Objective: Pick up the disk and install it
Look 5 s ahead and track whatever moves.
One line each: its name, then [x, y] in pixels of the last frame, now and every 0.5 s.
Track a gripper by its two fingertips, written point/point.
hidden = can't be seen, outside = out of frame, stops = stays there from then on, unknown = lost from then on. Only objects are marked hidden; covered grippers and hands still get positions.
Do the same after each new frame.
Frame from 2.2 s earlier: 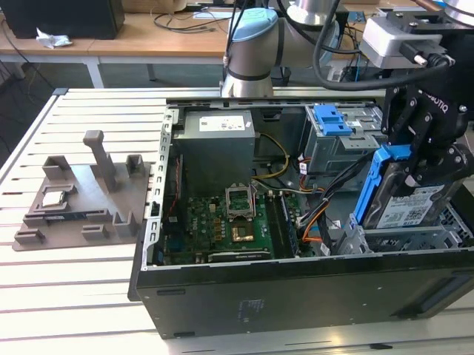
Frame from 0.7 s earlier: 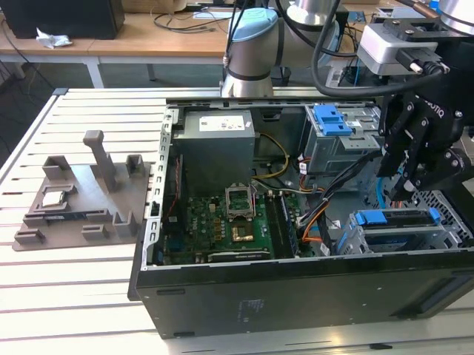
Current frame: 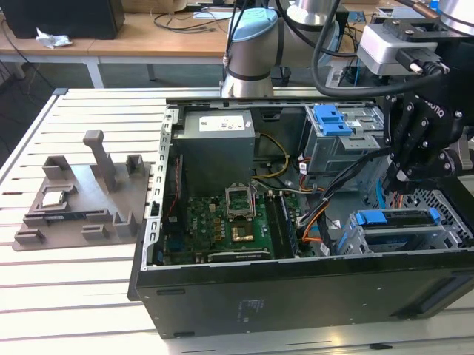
black two-finger gripper: [396, 191]/[391, 186] [397, 191]/[393, 186] [410, 190]/[406, 185] [432, 188]/[427, 183] [435, 188]/[430, 183] [435, 188]/[430, 183] [436, 188]/[427, 178] [438, 189]/[421, 168] [435, 193]/[420, 174] [432, 190]/[423, 180] [430, 189]/[425, 184]

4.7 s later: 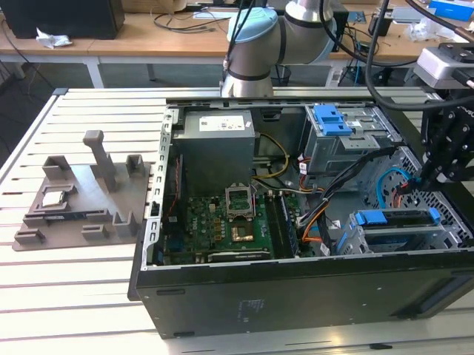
multicoloured power cable connector: [406, 190] [405, 190] [405, 191] [406, 194] [406, 198] [407, 201] stops
black two-finger gripper: [430, 189]/[424, 183] [429, 189]/[425, 184] [428, 192]/[424, 187] [425, 198]/[421, 194] [422, 204]/[418, 200] [419, 210]/[415, 206] [418, 212]/[414, 208] stops

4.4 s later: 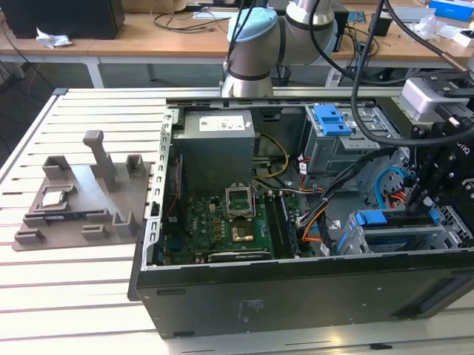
black two-finger gripper: [416, 214]/[412, 209] [415, 214]/[411, 209] [414, 214]/[411, 209] [414, 214]/[410, 209] [413, 214]/[410, 209] [416, 213]/[410, 205] [424, 203]/[417, 194] [434, 187]/[428, 179] [432, 188]/[425, 178] [429, 188]/[422, 177] [427, 189]/[419, 176]

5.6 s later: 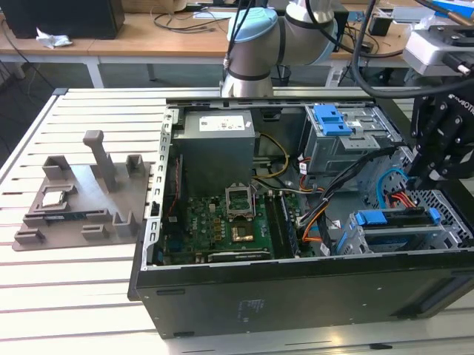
blue SATA data cable: [392, 181] [392, 183] [392, 184] [392, 185] [391, 186] [390, 188] [389, 189] stops
black two-finger gripper: [424, 189]/[416, 175] [423, 191]/[416, 180] [421, 192]/[416, 185] [419, 194]/[415, 190] [417, 196]/[413, 192] [414, 199]/[410, 194] [412, 201]/[408, 197] [410, 206]/[406, 202] [408, 212]/[404, 207] stops

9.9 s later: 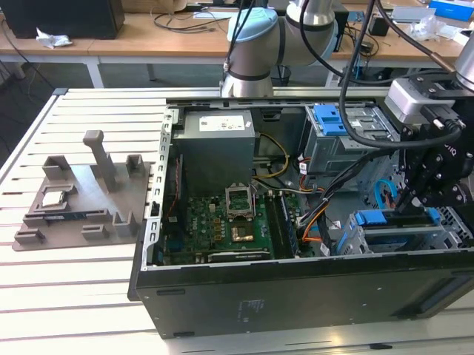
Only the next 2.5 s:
black two-finger gripper: [405, 213]/[401, 209] [407, 212]/[402, 206] [411, 208]/[404, 201] [417, 200]/[410, 193] [422, 193]/[415, 186] [427, 187]/[420, 180]

